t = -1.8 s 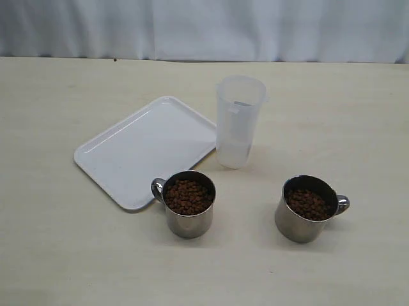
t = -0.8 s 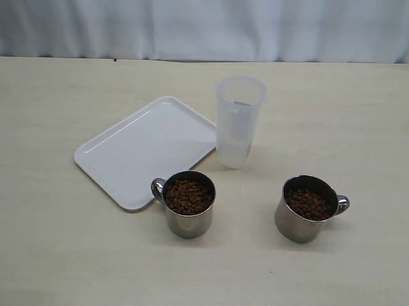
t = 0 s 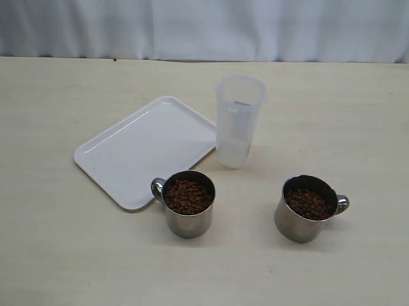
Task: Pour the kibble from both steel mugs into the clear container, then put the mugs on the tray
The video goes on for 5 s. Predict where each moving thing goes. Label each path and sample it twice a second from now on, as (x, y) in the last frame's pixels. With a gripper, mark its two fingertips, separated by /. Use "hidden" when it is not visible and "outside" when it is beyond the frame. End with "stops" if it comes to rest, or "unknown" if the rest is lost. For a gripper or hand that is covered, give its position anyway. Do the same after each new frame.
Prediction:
steel mug with handle: (307, 208) (307, 208) (307, 208) (306, 208) (305, 207) (304, 207) (300, 203) (299, 202) (296, 200) (290, 196) (288, 190)
robot's right gripper: outside outside outside (316, 217)/(324, 213) (289, 236)/(324, 218) (286, 228)/(323, 216) (275, 213)/(310, 197) (266, 203)/(301, 190) (266, 210)/(301, 197) (260, 209)/(293, 197) (262, 203)/(292, 192)

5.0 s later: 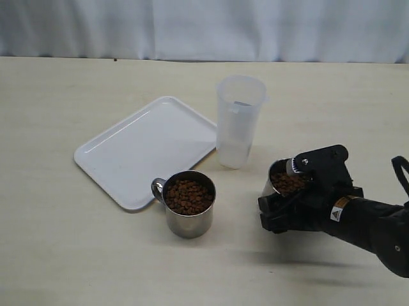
steel mug with handle: (288, 190) (305, 180) (343, 162) (373, 149) (372, 156) (376, 149) (369, 105) (362, 77) (355, 72) (336, 65) (311, 56)
robot's right gripper: (262, 203)/(292, 192) (279, 198)/(312, 187) (323, 183)/(359, 179) (336, 159)/(374, 162) (331, 168)/(369, 170) (353, 153)/(394, 157) (342, 125)/(383, 124) (319, 80)/(357, 70) (303, 60)/(338, 47) (313, 91)/(345, 72) (295, 61)/(323, 31)

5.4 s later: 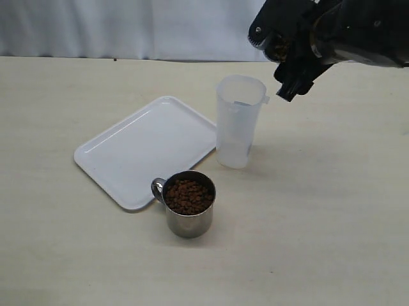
steel mug with handle: (296, 48) (289, 40) (279, 38) (271, 37) (270, 34) (268, 41) (267, 39) (265, 38) (263, 38) (262, 38) (259, 38)
robot's right gripper: (288, 66)/(309, 31) (278, 54)/(295, 16) (273, 56)/(286, 17) (263, 49)/(269, 8) (265, 44)/(269, 3) (268, 53)/(269, 13) (267, 51)/(264, 11) (264, 45)/(257, 5) (264, 41)/(255, 2) (264, 40)/(253, 2) (258, 43)/(245, 6)

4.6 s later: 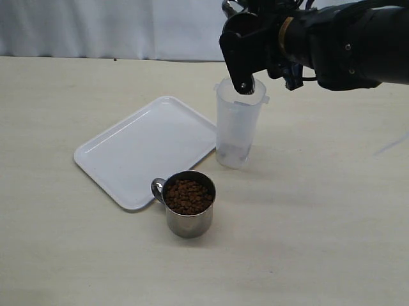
steel mug with handle: (261, 38) (259, 38) (258, 38) (258, 39) (258, 39) (259, 39) (260, 38) (261, 38) (258, 38) (256, 38) (253, 38)
robot's right gripper: (262, 41)/(250, 3) (259, 43)/(245, 6) (262, 41)/(246, 5) (264, 40)/(244, 7) (264, 39)/(244, 7) (266, 38)/(244, 7) (272, 36)/(252, 4) (269, 37)/(249, 5) (264, 38)/(245, 3) (263, 37)/(242, 4) (261, 39)/(239, 7)

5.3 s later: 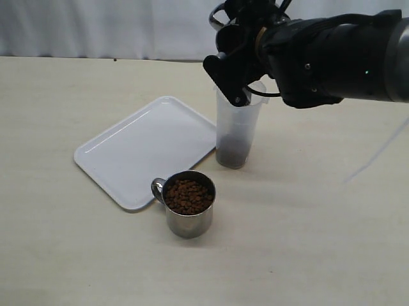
steel mug with handle: (250, 38) (255, 40) (258, 40) (257, 39) (255, 38) (260, 39) (265, 41) (267, 39) (265, 39) (265, 41) (259, 38)
robot's right gripper: (263, 38)/(241, 5) (269, 39)/(245, 10) (268, 47)/(242, 19) (267, 44)/(239, 17) (274, 41)/(245, 15) (278, 42)/(249, 15) (282, 47)/(254, 21) (277, 47)/(249, 20) (280, 46)/(253, 18) (281, 49)/(254, 21) (276, 46)/(248, 17)

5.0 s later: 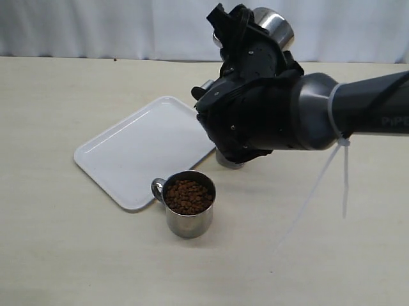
steel mug with handle: (259, 38) (257, 36) (255, 34) (253, 31) (251, 31) (251, 32) (253, 36) (254, 43) (282, 46) (332, 54) (317, 117)
robot's right gripper: (276, 46)/(248, 17) (260, 49)/(231, 21) (265, 46)/(231, 24) (270, 35)/(236, 12) (268, 34)/(234, 11) (268, 34)/(234, 11) (271, 42)/(237, 18) (269, 47)/(238, 22) (295, 64)/(298, 22) (313, 86)/(340, 58) (297, 134)/(323, 122)

